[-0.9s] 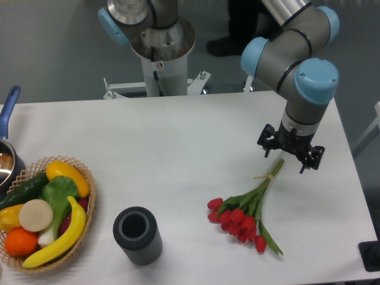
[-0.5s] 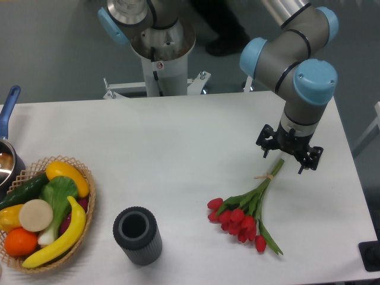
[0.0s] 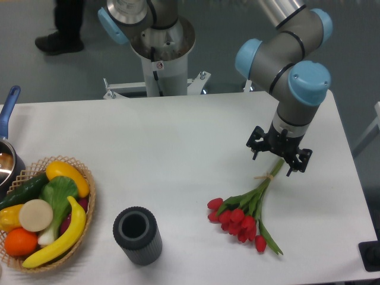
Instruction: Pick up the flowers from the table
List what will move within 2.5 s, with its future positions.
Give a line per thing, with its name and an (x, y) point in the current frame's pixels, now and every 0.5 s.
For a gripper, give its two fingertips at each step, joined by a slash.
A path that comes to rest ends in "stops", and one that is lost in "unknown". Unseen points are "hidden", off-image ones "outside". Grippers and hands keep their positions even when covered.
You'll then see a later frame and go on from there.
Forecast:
gripper: (288, 172)/(257, 158) (269, 182)/(241, 165) (267, 193)/(240, 177) (268, 196)/(241, 180) (261, 197)/(243, 185) (254, 189)/(254, 189)

